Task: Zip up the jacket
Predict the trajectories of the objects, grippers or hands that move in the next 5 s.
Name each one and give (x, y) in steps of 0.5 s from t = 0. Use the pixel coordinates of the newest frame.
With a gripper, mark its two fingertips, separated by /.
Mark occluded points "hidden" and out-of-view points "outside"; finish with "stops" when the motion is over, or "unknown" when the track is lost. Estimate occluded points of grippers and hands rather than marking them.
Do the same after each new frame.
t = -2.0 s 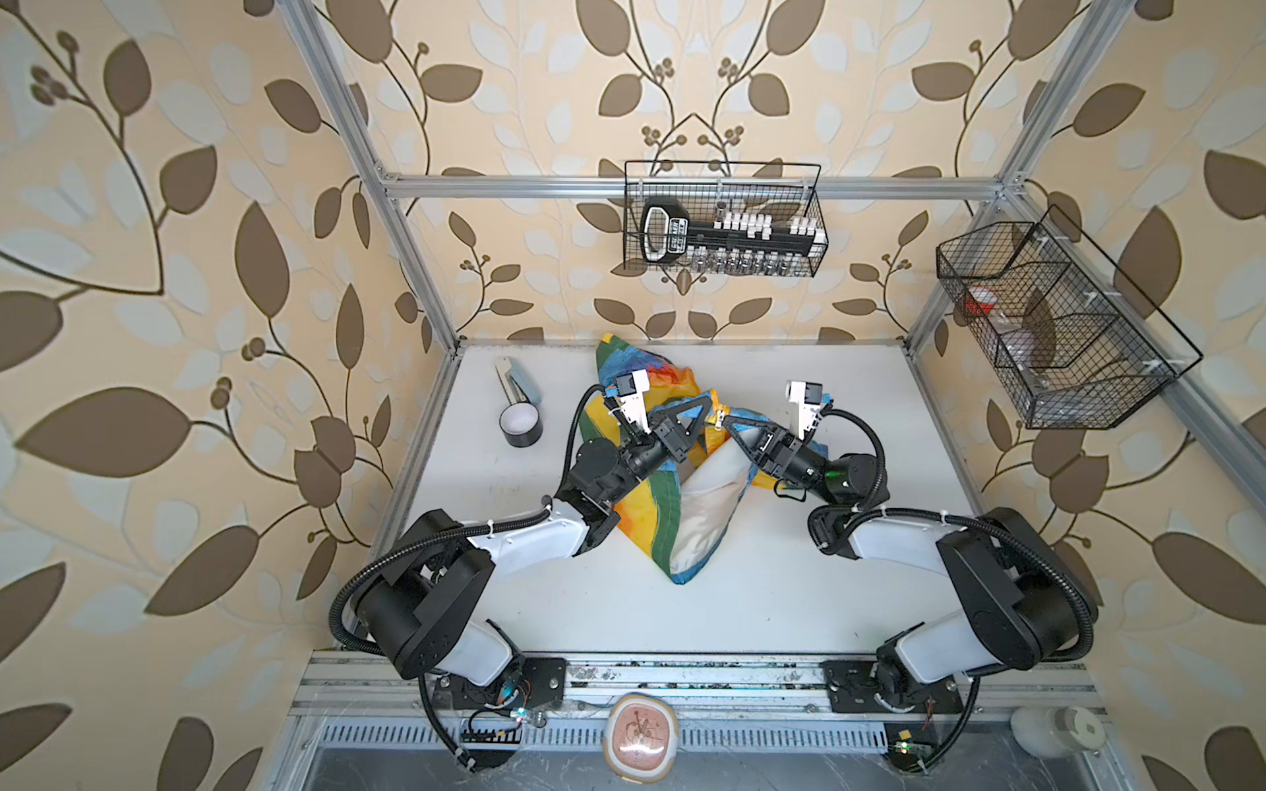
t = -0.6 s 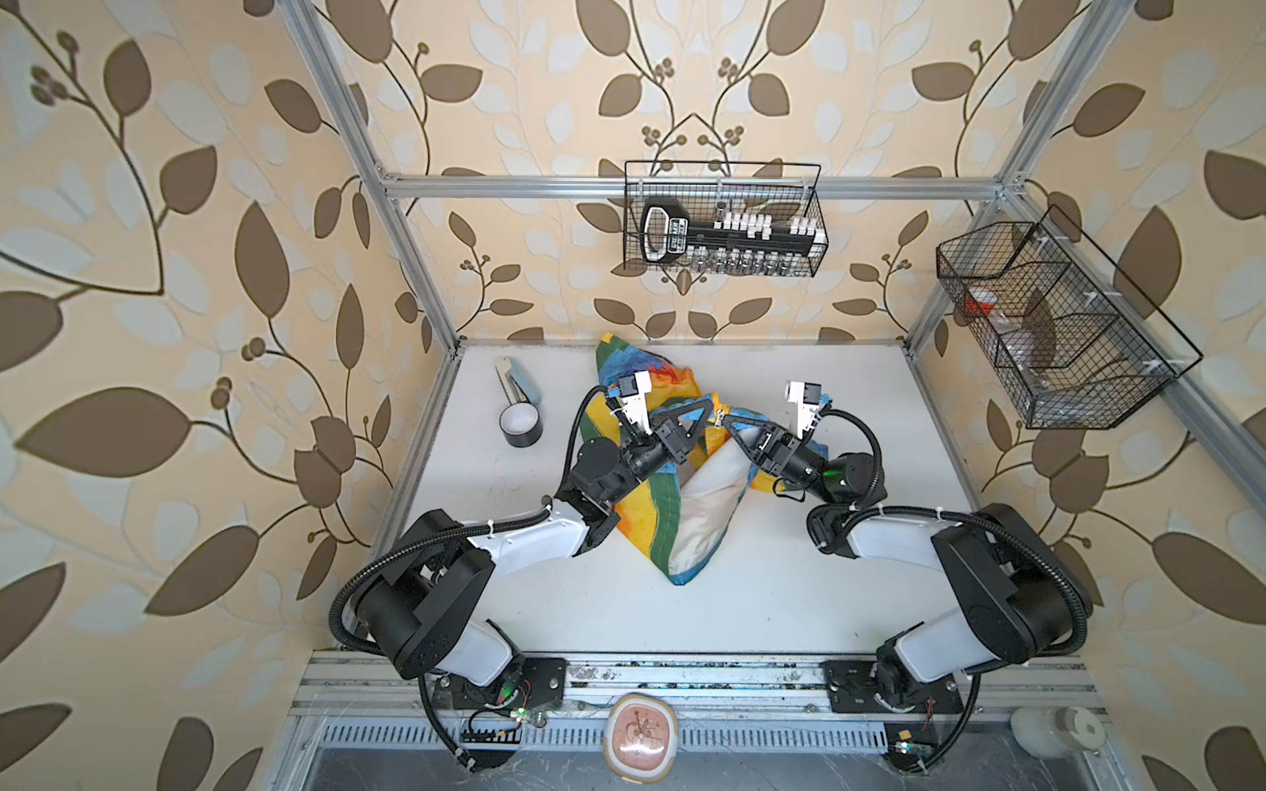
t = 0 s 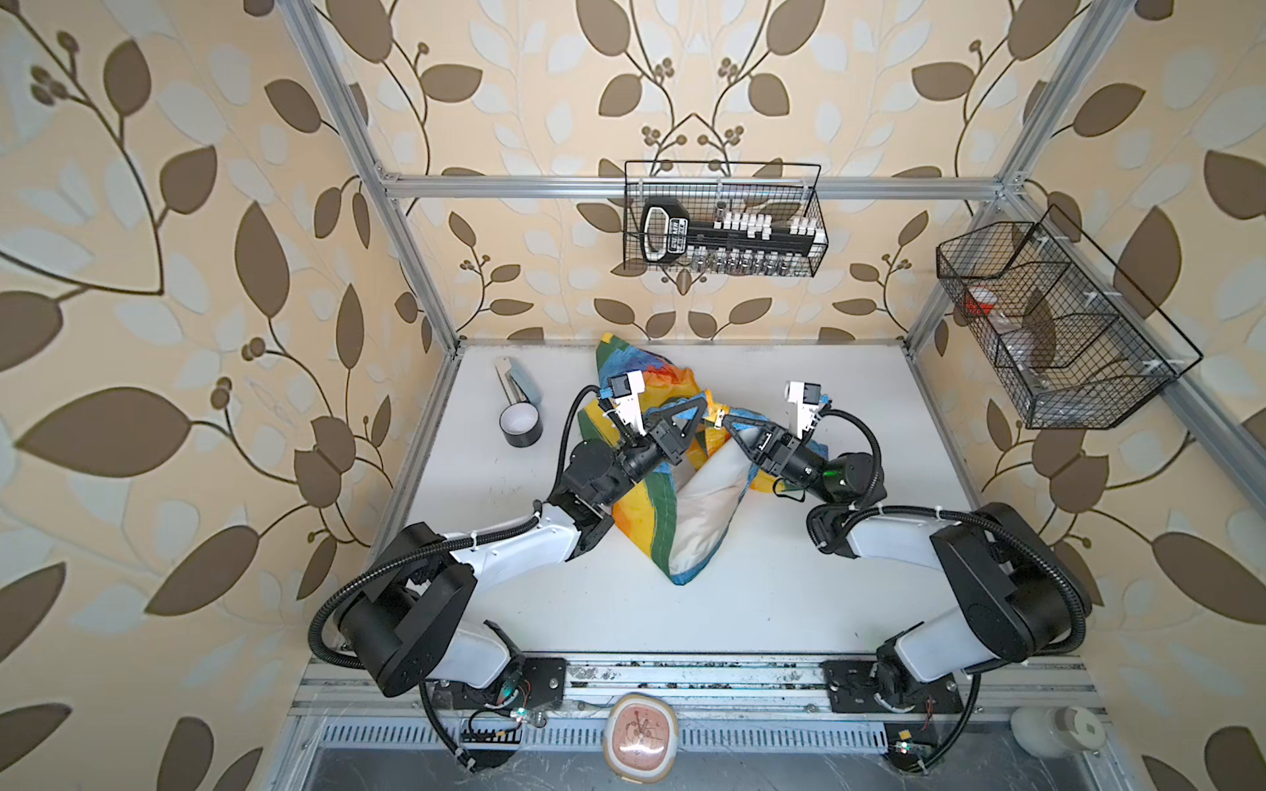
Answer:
robot's left gripper: (704, 402)/(705, 402) (705, 403)/(705, 403) (705, 403)/(705, 403) (707, 406)/(707, 406) (707, 410)/(708, 410) (709, 417)/(710, 417) (707, 427)/(707, 427) (706, 436)/(707, 435) (703, 457)/(704, 457) (697, 481)/(698, 481) (692, 489)/(693, 489)
robot's right gripper: (724, 419)/(724, 419) (722, 421)/(721, 421) (721, 422)/(720, 421) (720, 423)/(720, 423) (720, 423)/(720, 423) (719, 423)/(719, 423) (723, 432)/(723, 432) (720, 435)/(720, 435) (719, 458)/(719, 458) (728, 479)/(728, 482) (735, 526)/(737, 532)

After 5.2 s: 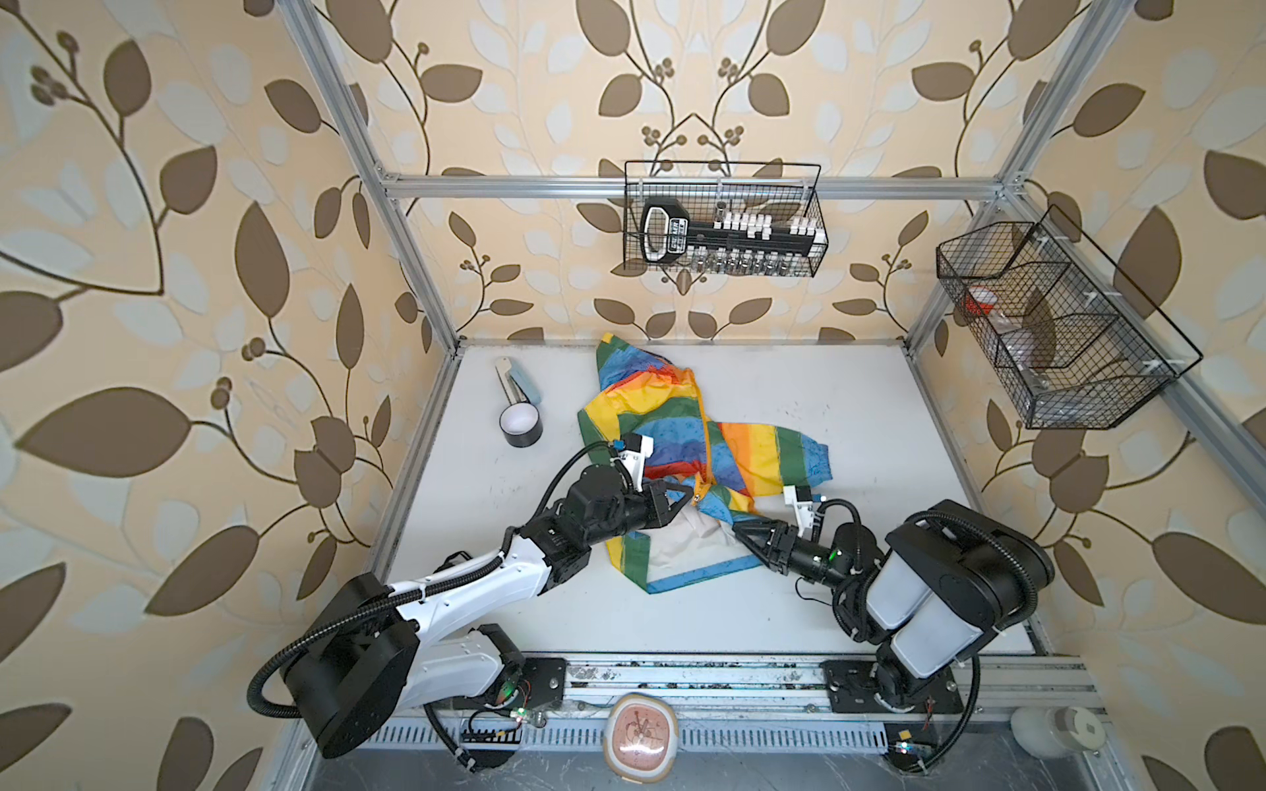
robot's left gripper: (690, 491)/(692, 491) (685, 500)/(686, 500) (684, 503)/(685, 503) (672, 525)/(673, 525) stops
robot's right gripper: (734, 528)/(737, 535) (736, 529)/(739, 533) (742, 504)/(761, 503) (722, 521)/(740, 519) (692, 516)/(703, 511) (673, 544)/(687, 533) (676, 540)/(687, 529) stops

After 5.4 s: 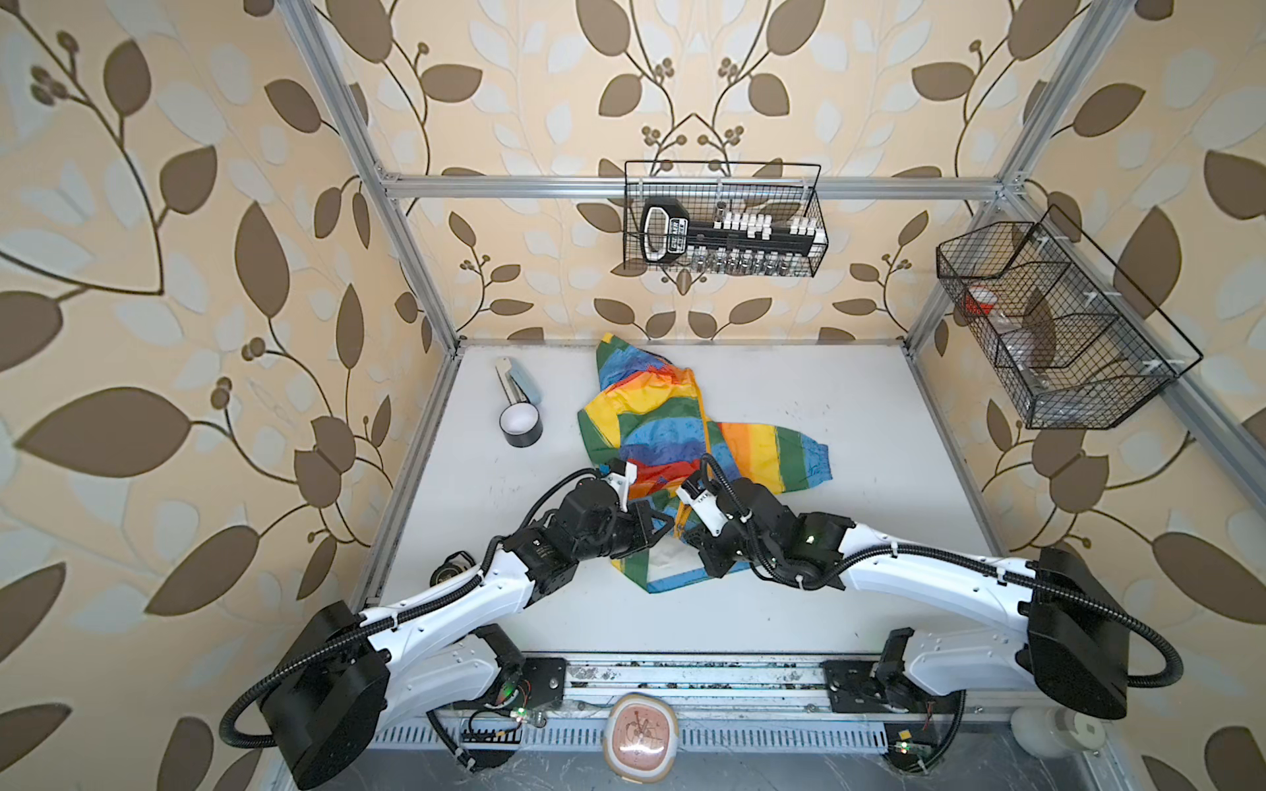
robot's left gripper: (672, 523)/(673, 523) (674, 524)/(674, 523) (674, 531)/(674, 530) (670, 530)/(677, 527) (650, 537)/(674, 518) (663, 563)/(682, 534) (667, 549)/(682, 522) (653, 549)/(656, 544) (633, 536)/(634, 535) (622, 519)/(623, 518) (612, 483)/(613, 482)
robot's right gripper: (687, 537)/(688, 537) (691, 530)/(692, 529) (696, 523)/(696, 523) (695, 523)/(696, 523) (694, 523)/(694, 523) (692, 522)/(693, 522) (691, 524)/(692, 523) (685, 536)/(695, 530) (678, 538)/(694, 530) (718, 553)/(732, 550) (686, 555)/(697, 554)

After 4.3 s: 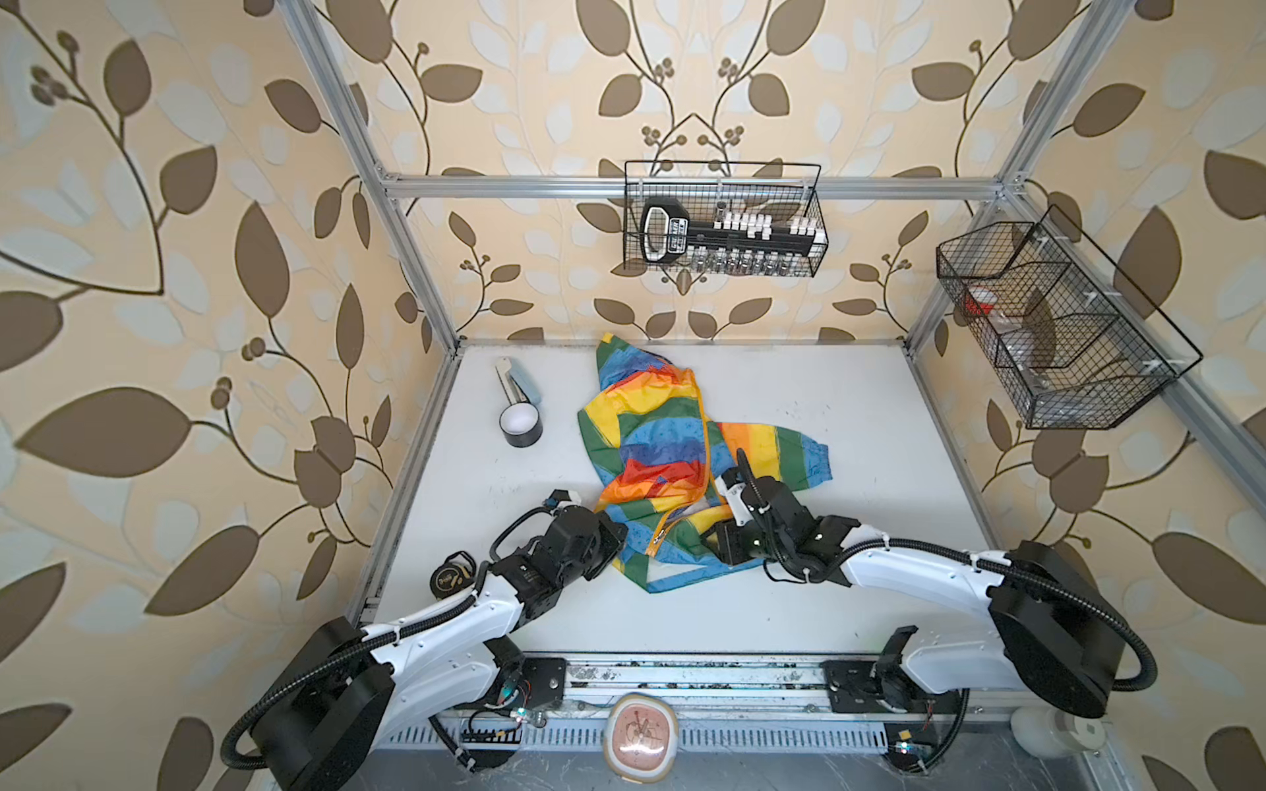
robot's left gripper: (624, 529)/(624, 528) (621, 504)/(622, 503) (616, 476)/(617, 475) (615, 495)/(616, 495) (615, 490)/(616, 489) (617, 488)/(617, 487) (612, 492)/(623, 479) (595, 508)/(617, 482) (603, 541)/(617, 507) (614, 521)/(618, 489) (612, 500)/(612, 489)
robot's right gripper: (702, 539)/(718, 534) (711, 559)/(722, 558) (674, 544)/(687, 543) (669, 525)/(689, 519) (649, 557)/(670, 546) (640, 551)/(661, 541) (651, 536)/(652, 536) (644, 532)/(644, 532) stops

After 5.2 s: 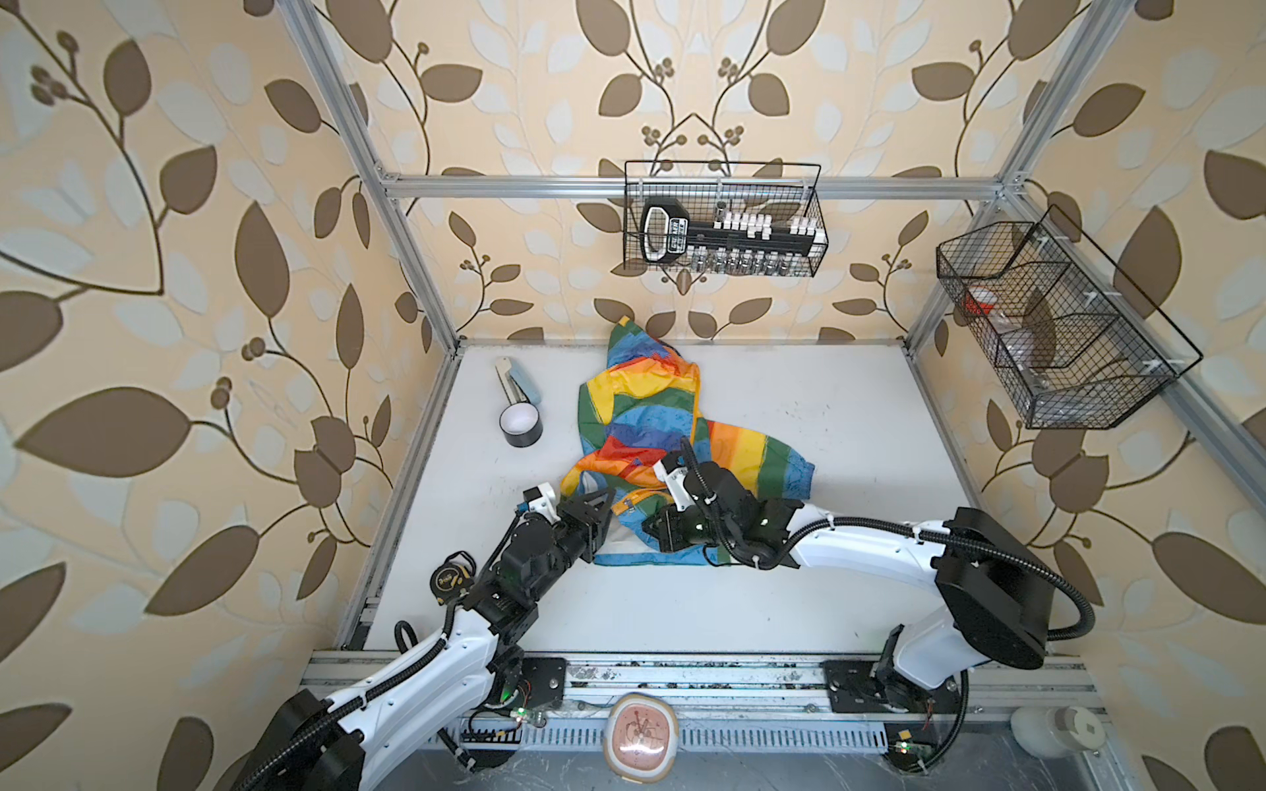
robot's left gripper: (612, 500)/(613, 490) (617, 503)/(618, 498) (618, 504)/(618, 502) (636, 495)/(636, 494) (646, 490)/(647, 489) stops
robot's right gripper: (643, 526)/(644, 526) (644, 524)/(645, 524) (651, 526)/(657, 525) (659, 510)/(669, 507) (652, 494)/(662, 493) (658, 502)/(669, 502) (652, 499)/(661, 501) stops

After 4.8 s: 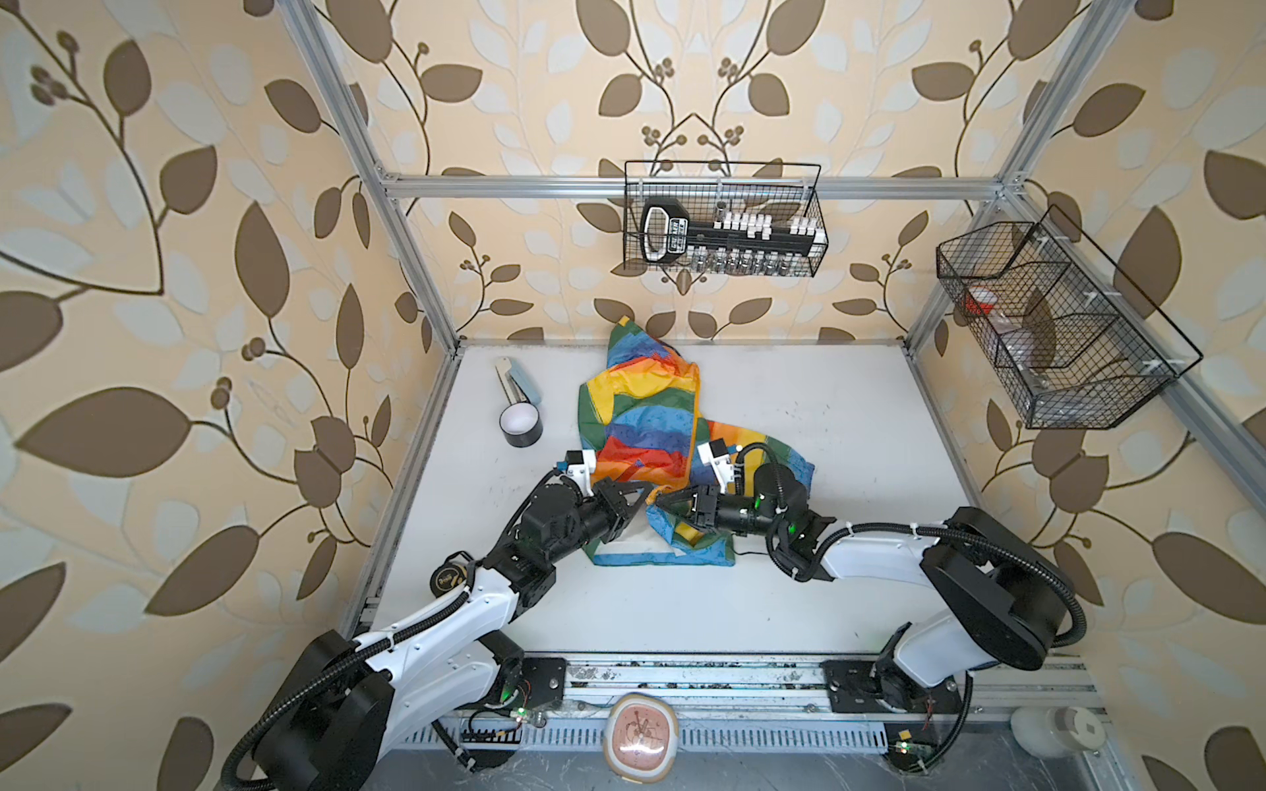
robot's right gripper: (657, 502)/(661, 505) (652, 503)/(655, 505) (655, 502)/(656, 502) (661, 500)/(661, 500) (666, 497)/(666, 497) (674, 498)/(674, 498) (684, 496)/(685, 496) (660, 497)/(672, 494) (655, 510)/(667, 506) stops

